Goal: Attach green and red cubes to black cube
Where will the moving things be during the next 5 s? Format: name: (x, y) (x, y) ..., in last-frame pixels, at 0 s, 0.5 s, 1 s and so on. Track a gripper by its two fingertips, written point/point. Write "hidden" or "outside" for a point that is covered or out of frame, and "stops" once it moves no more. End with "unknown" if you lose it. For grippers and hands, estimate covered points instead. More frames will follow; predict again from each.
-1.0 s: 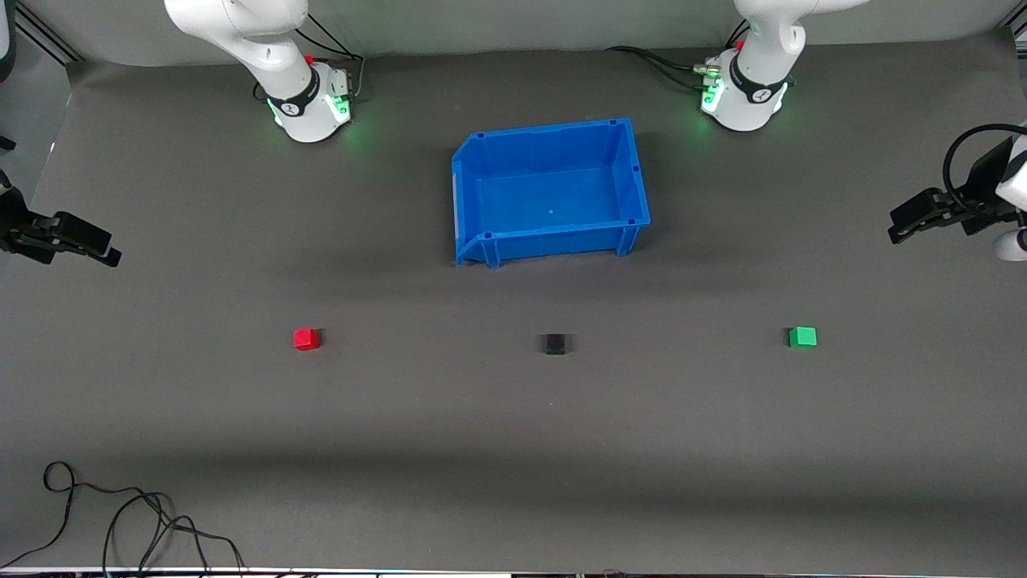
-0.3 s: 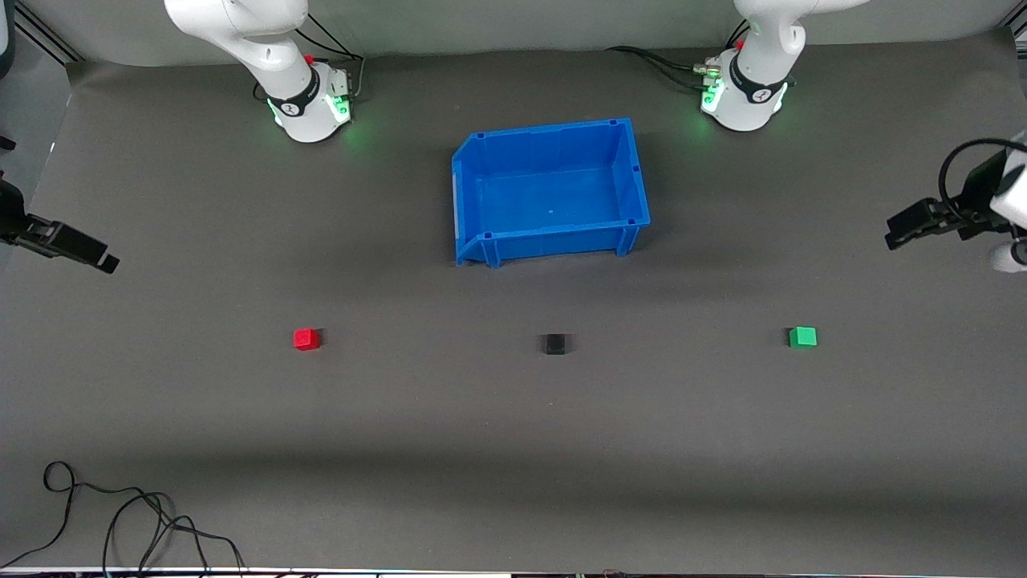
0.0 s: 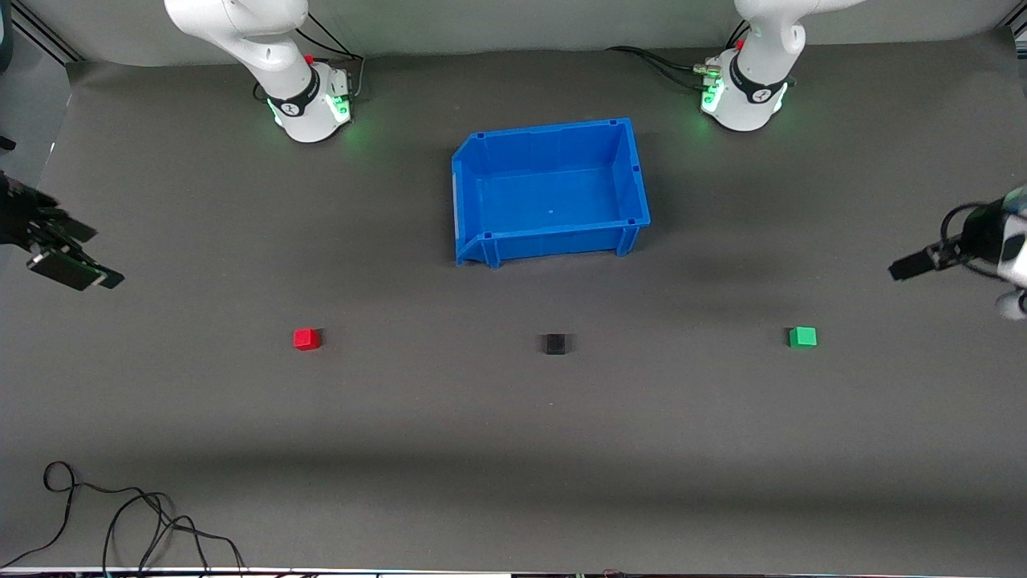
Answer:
red cube: (305, 339) (305, 339) (305, 339) (305, 339) (305, 339) (307, 340) (324, 346) (341, 352) (399, 353) (490, 350) (523, 350)
green cube: (802, 337) (802, 337) (802, 337) (802, 337) (802, 337) (801, 338) (795, 347) (789, 356) (730, 359) (628, 358) (592, 349)
robot's left gripper: (895, 273)/(950, 254) (846, 339)/(872, 302) (841, 343)/(853, 302) (824, 363)/(824, 323) (810, 363)/(809, 326) (802, 359)/(803, 328) (806, 353)/(806, 336) (810, 361)/(810, 344) (725, 371)/(724, 354) (630, 370)/(629, 353) (598, 361)/(598, 345)
robot's right gripper: (94, 238)/(118, 281) (194, 257)/(200, 308) (260, 292)/(258, 338) (292, 316)/(290, 357) (297, 318)/(295, 356) (304, 329)/(303, 349) (304, 341)/(303, 358) (320, 347)/(319, 365) (400, 352)/(398, 370) (490, 344)/(489, 362) (519, 344)/(519, 361)

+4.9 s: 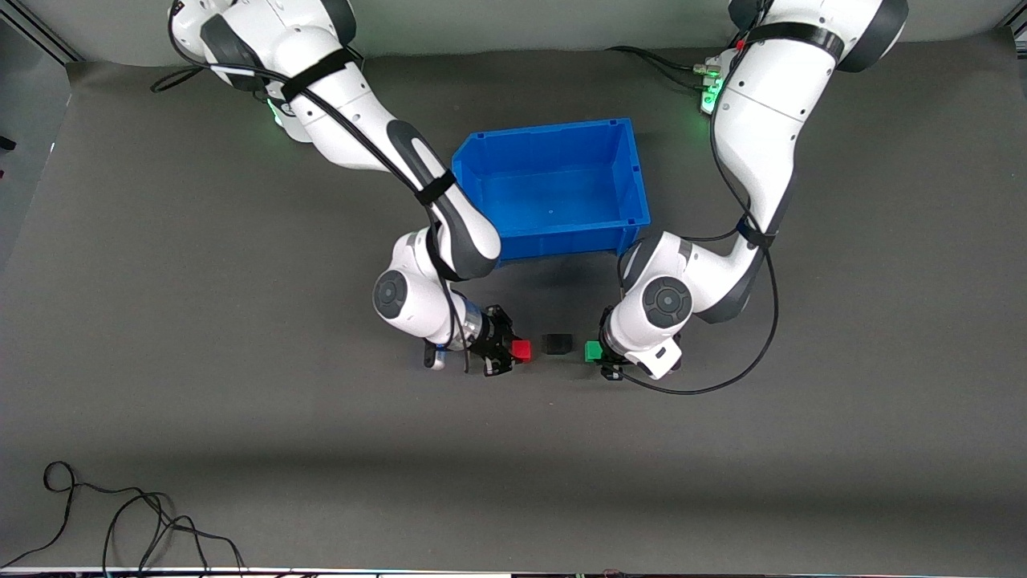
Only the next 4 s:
red cube: (522, 350) (537, 346) stops
robot's left gripper: (600, 362)/(599, 345) (586, 355)/(585, 339) (585, 359)/(584, 335) (610, 375)/(611, 332) (696, 362)/(712, 318) (781, 320)/(816, 284) (820, 273)/(874, 256) (855, 246)/(916, 235) (880, 234)/(944, 225)
robot's right gripper: (517, 344)/(517, 361) (534, 341)/(534, 358) (538, 333)/(539, 361) (520, 339)/(519, 383) (413, 315)/(424, 365) (271, 289)/(302, 331) (137, 273)/(187, 296) (59, 270)/(118, 274) (53, 272)/(115, 271)

